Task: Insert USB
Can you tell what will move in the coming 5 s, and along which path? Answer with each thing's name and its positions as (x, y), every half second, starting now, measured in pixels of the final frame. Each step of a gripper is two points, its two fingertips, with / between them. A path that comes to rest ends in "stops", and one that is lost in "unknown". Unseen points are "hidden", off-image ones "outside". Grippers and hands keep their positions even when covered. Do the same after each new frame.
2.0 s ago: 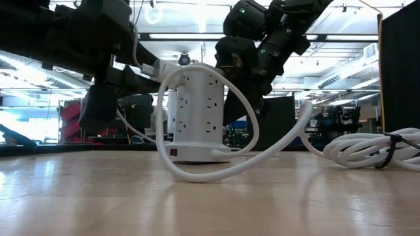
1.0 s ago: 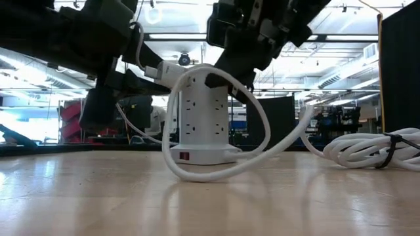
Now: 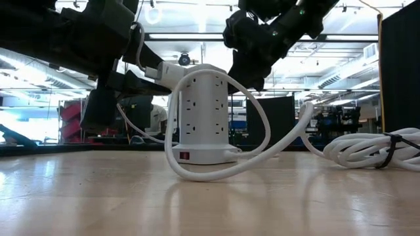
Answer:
white power strip tower: (203, 117) (203, 116) (199, 114) (199, 113) (201, 113) (201, 113) (201, 113) (201, 113) (201, 113) (201, 113) (196, 113)
white USB charger: (172, 75) (169, 76) (161, 79) (157, 79) (158, 77) (160, 75) (161, 74) (161, 74) (161, 73) (159, 69) (152, 68)
white USB cable: (132, 126) (132, 125) (138, 121) (143, 119) (144, 120) (144, 121) (144, 121) (144, 122) (143, 122) (141, 123) (139, 126)
robot's left gripper: (169, 90)/(166, 104) (167, 87)/(165, 101) (163, 85)/(162, 99) (166, 85)/(165, 99) (164, 82)/(162, 95) (161, 89)/(161, 89) (161, 88)/(161, 88) (162, 89)/(162, 89) (162, 90)/(162, 90) (160, 87)/(160, 87) (143, 73)/(142, 84)
robot's right gripper: (218, 95)/(218, 95) (213, 89)/(213, 89) (216, 87)/(216, 87) (216, 88)/(216, 88) (217, 91)/(217, 91) (217, 65)/(217, 65) (199, 44)/(197, 47) (171, 79)/(173, 60) (159, 86)/(161, 63) (159, 79)/(161, 67) (153, 65)/(157, 55)

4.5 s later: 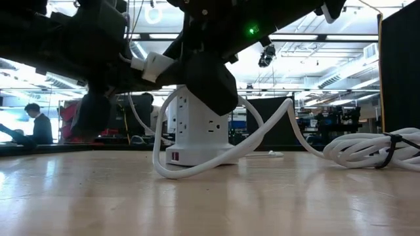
white power strip tower: (201, 113) (196, 113) (190, 113) (189, 113) (190, 112) (190, 110) (191, 110) (197, 111) stops
white USB charger: (159, 69) (152, 68) (146, 68) (145, 68) (145, 69) (148, 69) (152, 65) (156, 65) (156, 51) (152, 26) (148, 9)
white USB cable: (141, 123) (139, 126) (138, 129) (137, 130) (138, 130) (140, 129) (141, 130) (144, 130) (145, 123) (147, 112) (150, 103)
robot's left gripper: (160, 87)/(160, 87) (143, 73)/(142, 84) (151, 86)/(149, 102) (158, 94)/(156, 110) (159, 94)/(156, 109) (160, 94)/(157, 109) (161, 97)/(155, 113) (160, 99)/(153, 116) (146, 92)/(137, 109) (139, 73)/(131, 85) (139, 55)/(130, 54)
robot's right gripper: (159, 79)/(161, 67) (153, 65)/(157, 55) (139, 50)/(142, 44) (141, 62)/(142, 59) (151, 69)/(152, 55) (145, 85)/(147, 62) (148, 80)/(150, 63) (153, 86)/(152, 71) (147, 64)/(149, 52) (140, 18)/(142, 18) outside

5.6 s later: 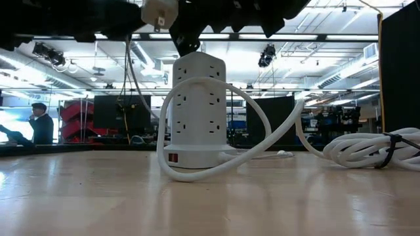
white USB charger: (159, 11) (171, 11) (163, 25) (163, 24) (164, 24) (165, 24) (165, 22) (167, 23) (167, 28) (158, 32) (149, 36)
white USB cable: (147, 108) (156, 106) (163, 104) (149, 109) (152, 110) (154, 108) (153, 108) (153, 108) (152, 109) (144, 112) (137, 114)
robot's left gripper: (154, 17)/(139, 12) (174, 10)/(151, 4) outside (175, 4)/outside (183, 16)/(154, 8) (175, 20)/(153, 14) (175, 26)/(147, 18) (173, 30)/(150, 27) (174, 33)/(156, 33) (160, 28)/(144, 31) (157, 36)/(146, 39)
robot's right gripper: outside/(147, 5) outside/(154, 8) (157, 2)/(150, 19) (157, 4)/(151, 21) (157, 3)/(151, 20) outside/(153, 18) outside/(155, 15) outside/(155, 15) (164, 1)/(156, 26) outside/(165, 15) (172, 24)/(165, 43)

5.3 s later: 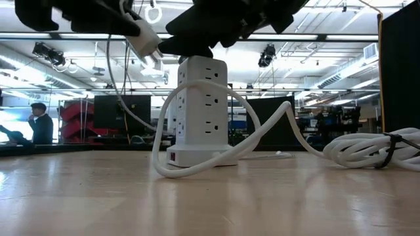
white power strip tower: (202, 113) (202, 113) (202, 113) (202, 113) (201, 113) (195, 114) (192, 114) (192, 114) stops
white USB charger: (143, 39) (127, 69) (144, 69) (154, 67) (155, 63) (150, 67) (148, 69) (151, 70) (145, 55) (131, 33) hidden
white USB cable: (133, 116) (102, 148) (112, 150) (117, 147) (117, 147) (114, 147) (112, 147) (115, 146) (117, 139) (122, 127) (131, 116)
robot's left gripper: (149, 31)/(140, 33) (128, 65)/(123, 58) (143, 66)/(142, 60) (152, 64)/(154, 58) (153, 60)/(155, 54) (151, 62)/(154, 58) (144, 64)/(147, 60) (150, 66)/(154, 62) (141, 50)/(144, 47) outside outside
robot's right gripper: (170, 32)/(163, 48) (180, 35)/(178, 37) (202, 55)/(201, 51) (216, 62)/(216, 57) (228, 95)/(228, 94) (224, 98)/(224, 98) (222, 99)/(222, 99) (215, 96)/(215, 96) (227, 95)/(227, 95) (192, 28)/(193, 29) outside

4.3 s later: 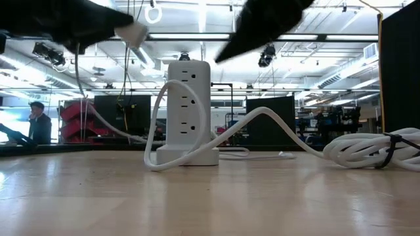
white USB charger: (131, 33) hidden hidden hidden hidden hidden (170, 8) (174, 16) (171, 8) (174, 18) (176, 25)
white USB cable: (118, 132) (127, 121) (136, 110) (141, 107) (139, 109) (130, 116) (113, 113) (95, 95) (73, 113) (57, 127) (62, 121)
robot's left gripper: (130, 27)/(130, 22) outside outside outside outside (169, 10)/(166, 0) (143, 21)/(137, 12) outside outside (97, 47)/(77, 40) outside
robot's right gripper: (217, 61)/(217, 61) outside outside outside outside outside (175, 11)/(177, 16) (175, 13)/(178, 18) (173, 3)/(176, 9) (175, 12)/(179, 18) (180, 28)/(183, 33)

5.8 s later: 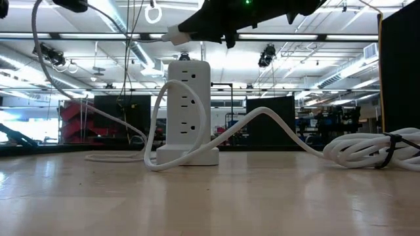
white USB charger: (180, 35) (177, 31) (176, 29) (175, 25) (170, 35) (159, 58) (159, 54) (158, 51) (158, 51) (145, 68) (135, 80)
white USB cable: (79, 102) (85, 103) (92, 114) (96, 124) (90, 129) (76, 140) (75, 140) (74, 140) (74, 140) (63, 146) (54, 151)
robot's left gripper: outside outside outside outside outside (151, 18)/(145, 6) (154, 53)/(151, 45) (160, 55)/(154, 48) (160, 57)/(157, 54) (142, 70)/(138, 69) (136, 91)/(130, 89)
robot's right gripper: (180, 30)/(183, 34) (179, 28)/(182, 33) (178, 25)/(181, 31) (178, 24)/(180, 29) (180, 35)/(183, 40) (163, 54)/(166, 59) (160, 46)/(163, 51) (160, 45)/(163, 51) (160, 45)/(163, 51) (164, 30)/(167, 39) (187, 62)/(191, 62)

